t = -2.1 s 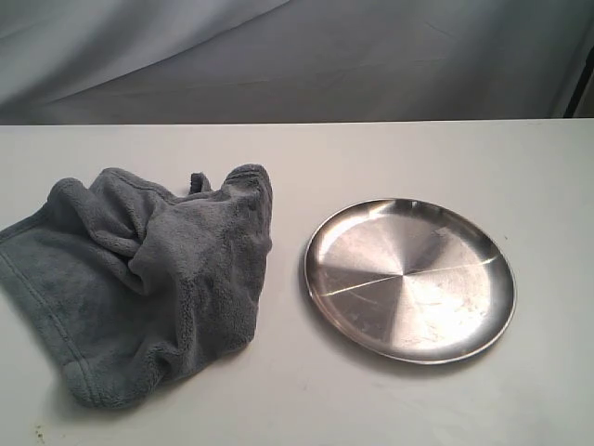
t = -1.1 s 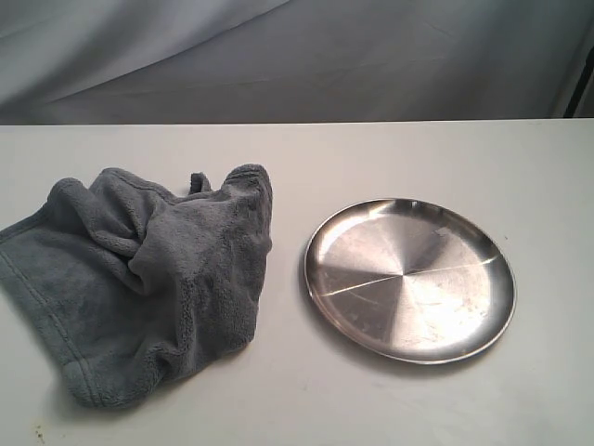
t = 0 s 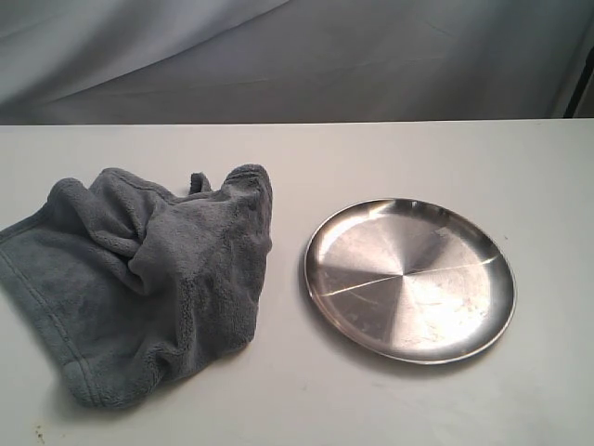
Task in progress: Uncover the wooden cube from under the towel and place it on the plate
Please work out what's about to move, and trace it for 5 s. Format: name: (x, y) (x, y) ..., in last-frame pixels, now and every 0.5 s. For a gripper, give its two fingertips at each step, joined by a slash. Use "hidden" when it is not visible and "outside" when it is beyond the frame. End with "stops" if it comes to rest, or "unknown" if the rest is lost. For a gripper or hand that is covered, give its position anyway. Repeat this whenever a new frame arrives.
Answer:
robot's left gripper: outside outside outside (60, 121)/(60, 121) (132, 204)/(132, 204) (178, 256)/(178, 256) (189, 169)/(189, 169) (100, 226)/(100, 226) (171, 235)/(171, 235) (173, 215)/(177, 218) (171, 246)/(215, 270)

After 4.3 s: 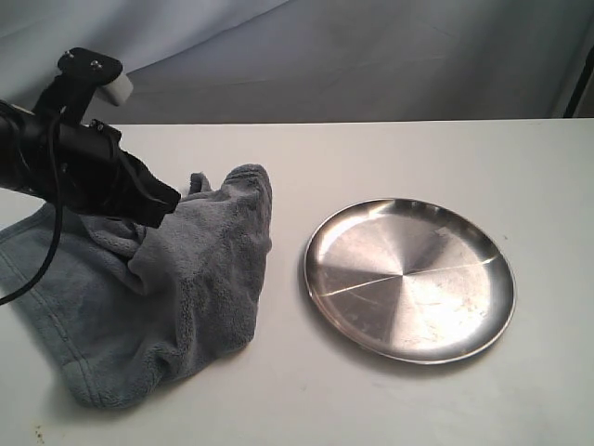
grey towel: (141, 277) (141, 277) (142, 278) (143, 279) (156, 272) (169, 266) (163, 244) (130, 201) (100, 158) (82, 126) (65, 100)
robot's left gripper: (176, 200)/(176, 200) (166, 234)/(198, 253) (172, 243)/(215, 268) (184, 250)/(202, 261) (198, 254)/(200, 255) (182, 174)/(183, 175) (152, 135)/(153, 137) (91, 35)/(93, 36) outside outside outside

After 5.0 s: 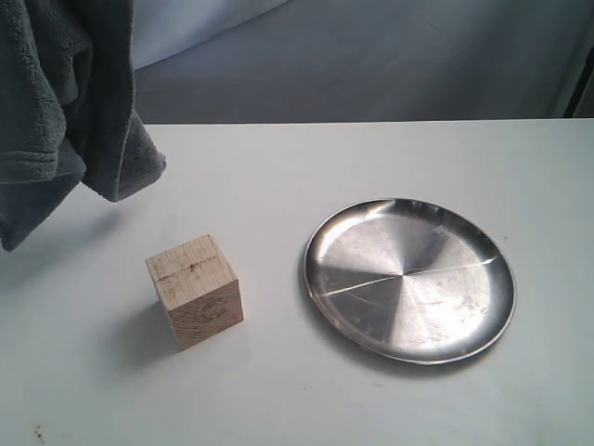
grey towel: (65, 100) (110, 140) (141, 147) (177, 156) (214, 165) (237, 179) (238, 186) stops
robot's left gripper: outside (81, 5)/(84, 6) (142, 17)/(144, 18) (213, 31)/(215, 32) (255, 44)/(256, 45) (267, 112)/(269, 112) (266, 145)/(267, 146) (234, 144)/(280, 170) (155, 58)/(229, 90) (85, 85)/(168, 133) (50, 101)/(109, 131)

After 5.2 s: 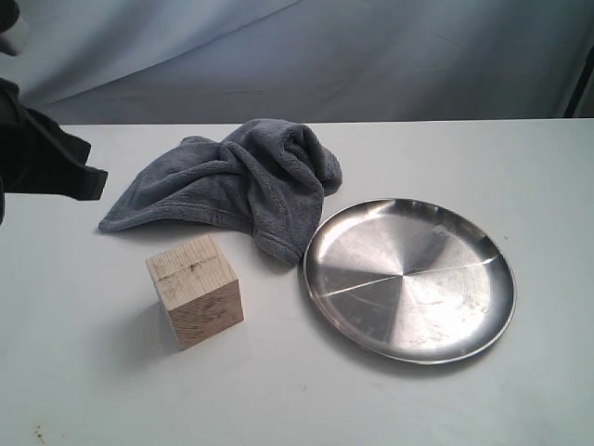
wooden cube: (196, 291) (196, 291) (196, 291) (196, 291) (196, 291) (196, 291) (200, 286) (223, 264) (245, 241) (287, 226) (359, 223)
robot's left gripper: (81, 148)/(85, 149) (74, 213)/(75, 214) (140, 274)/(141, 275) (147, 255)/(148, 256) (123, 244)/(139, 276) (119, 181)/(182, 246) (170, 206)/(220, 263) (177, 263)/(217, 320) (204, 258)/(234, 311) (281, 195)/(317, 262) (347, 174)/(389, 222)

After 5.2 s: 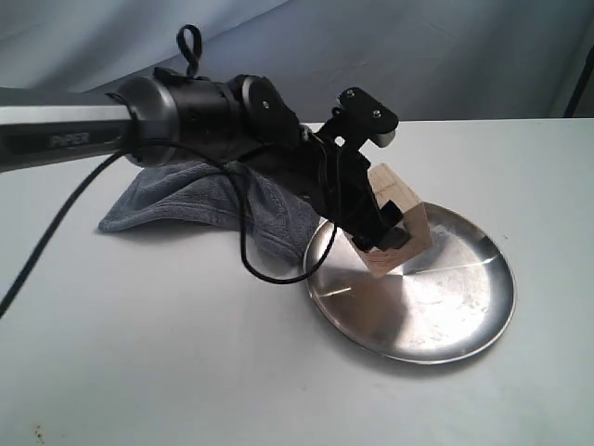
wooden cube: (387, 221) (393, 240) (393, 247) stops
robot's left gripper: (365, 197)/(405, 239) (368, 215)/(408, 255) (375, 226)/(415, 269) (376, 223)/(424, 270) (366, 205)/(413, 265) (306, 121)/(355, 198) (106, 18)/(181, 98) (23, 44)/(126, 110) outside/(63, 122) outside/(67, 201) outside/(72, 198)

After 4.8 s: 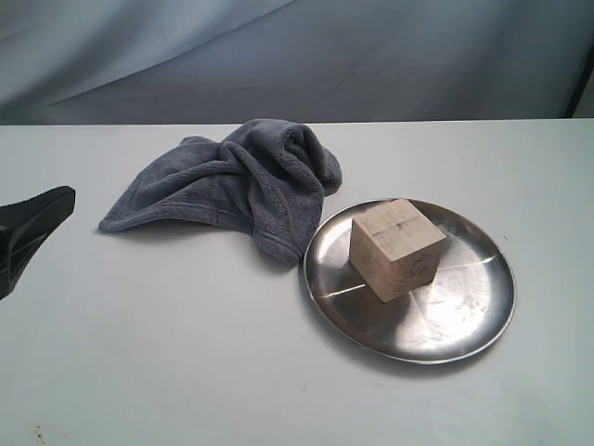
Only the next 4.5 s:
robot's left gripper: outside/(71, 201) outside/(75, 196) outside/(37, 176) (16, 171)/(19, 172) outside outside outside outside outside outside

